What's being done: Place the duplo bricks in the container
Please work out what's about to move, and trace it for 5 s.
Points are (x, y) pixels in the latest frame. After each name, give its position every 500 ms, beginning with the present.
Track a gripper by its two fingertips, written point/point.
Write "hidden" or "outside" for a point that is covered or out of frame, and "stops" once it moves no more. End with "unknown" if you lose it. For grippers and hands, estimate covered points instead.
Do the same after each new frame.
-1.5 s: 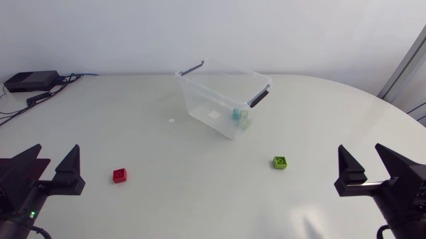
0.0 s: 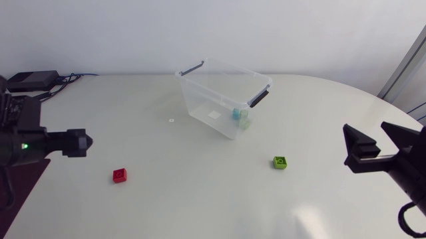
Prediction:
red duplo brick: (120, 175) (120, 175) (120, 175) (120, 175) (118, 175) (120, 139) (148, 66) (175, 56) (190, 56) (206, 73) (215, 108)
lime green duplo brick: (280, 163) (280, 163) (280, 163) (280, 163) (280, 163) (280, 163) (280, 163) (280, 163) (280, 163) (292, 131) (292, 84)
robot's left gripper: (60, 146)/(95, 145) (88, 164)/(117, 160) (102, 175)/(130, 171) (110, 179)/(129, 177) (115, 175)/(125, 173) (117, 138)/(127, 138) (145, 64)/(155, 64) (172, 52)/(181, 53) (188, 52)/(197, 53) (205, 67)/(213, 68) (195, 81)/(217, 86)
robot's right gripper: (338, 129)/(378, 127) (333, 122)/(370, 123) (323, 121)/(359, 123) (320, 122)/(355, 123) (313, 129)/(347, 130) (291, 137)/(320, 139) (275, 159)/(302, 159) (268, 163)/(293, 163) (273, 163)/(282, 163) (285, 133)/(295, 133) (283, 87)/(294, 87)

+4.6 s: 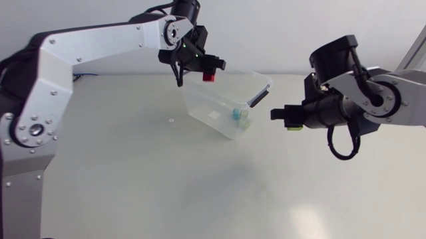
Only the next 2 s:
red duplo brick: (209, 76) (216, 116) (218, 115) stops
lime green duplo brick: (294, 124) (292, 74) (258, 86) (224, 98) (197, 108)
robot's left gripper: (204, 72)/(215, 75) (192, 79)/(215, 84) (158, 22)/(193, 23) (122, 36)/(158, 37) (70, 43)/(109, 46)
robot's right gripper: (285, 124)/(295, 124) (281, 74)/(292, 75) (256, 47)/(267, 47) (230, 52)/(257, 50) (282, 23)/(321, 20)

